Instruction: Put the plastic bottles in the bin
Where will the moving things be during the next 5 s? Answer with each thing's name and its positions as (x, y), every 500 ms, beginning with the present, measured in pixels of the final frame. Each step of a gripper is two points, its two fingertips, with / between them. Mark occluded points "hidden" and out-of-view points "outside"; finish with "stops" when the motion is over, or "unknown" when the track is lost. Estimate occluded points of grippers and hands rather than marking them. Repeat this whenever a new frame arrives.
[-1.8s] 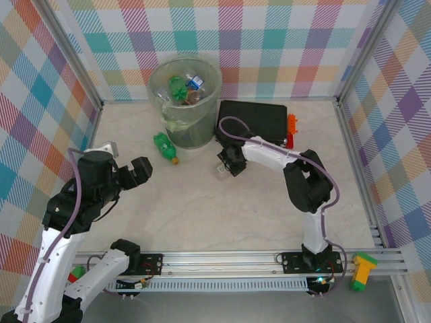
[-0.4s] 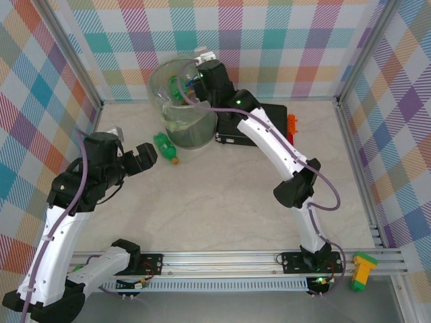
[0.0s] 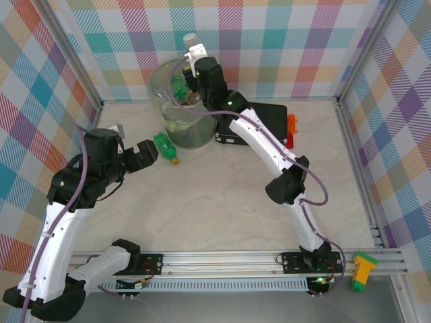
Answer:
clear bottle with white cap: (195, 59) (197, 63) (196, 72) (195, 80) stops
robot's left gripper: (125, 159)/(151, 149) (125, 158)/(151, 148) (125, 158)/(151, 148) (125, 158)/(151, 148) (132, 165)/(156, 154) (142, 161)/(163, 149) (143, 160)/(158, 146) (151, 161)/(161, 147) (155, 151)/(164, 137) (158, 151)/(164, 142) (150, 143)/(156, 133)
robot's right gripper: (191, 67)/(205, 62) (194, 71)/(208, 65) (191, 74)/(215, 64) (191, 74)/(217, 66) (199, 85)/(227, 80) (219, 114)/(246, 110) (235, 120)/(262, 116) (239, 118)/(267, 114) stops

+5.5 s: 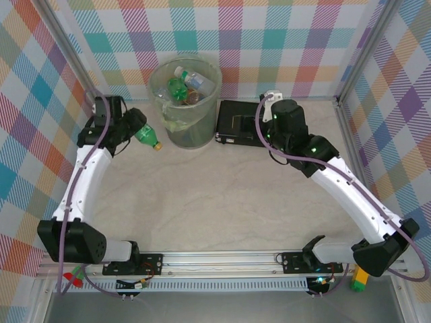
green bottle with yellow cap: (145, 134) (156, 108) hidden hidden (191, 75) hidden hidden (192, 92) (194, 93) stops
robot's left gripper: (130, 127)/(140, 118) (144, 87)/(161, 88) (170, 72)/(184, 79) (192, 61)/(203, 71) (192, 67)/(204, 79) (187, 61)/(208, 76) (164, 69)/(177, 72) (168, 76)/(182, 79) (181, 85)/(195, 89) (185, 79)/(198, 82) (187, 86)/(199, 89)
robot's right gripper: (238, 118)/(265, 115) (243, 118)/(271, 114) (238, 126)/(263, 118) stops

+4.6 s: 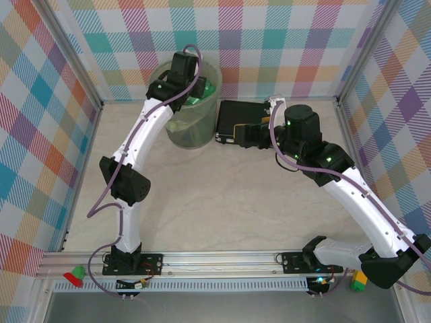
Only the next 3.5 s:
robot's left gripper: (186, 79)/(199, 82) (187, 86)/(200, 89) (173, 77)/(195, 79) (145, 127)/(172, 122) (125, 172)/(151, 165) (125, 166)/(149, 161) (134, 160)/(156, 157) (136, 159)/(159, 157)
robot's right gripper: (237, 127)/(262, 120) (238, 126)/(263, 121) (240, 127)/(265, 122) (253, 131)/(280, 128) (280, 151)/(306, 151) (292, 157)/(316, 158) (288, 156)/(311, 157) (284, 157)/(306, 157)

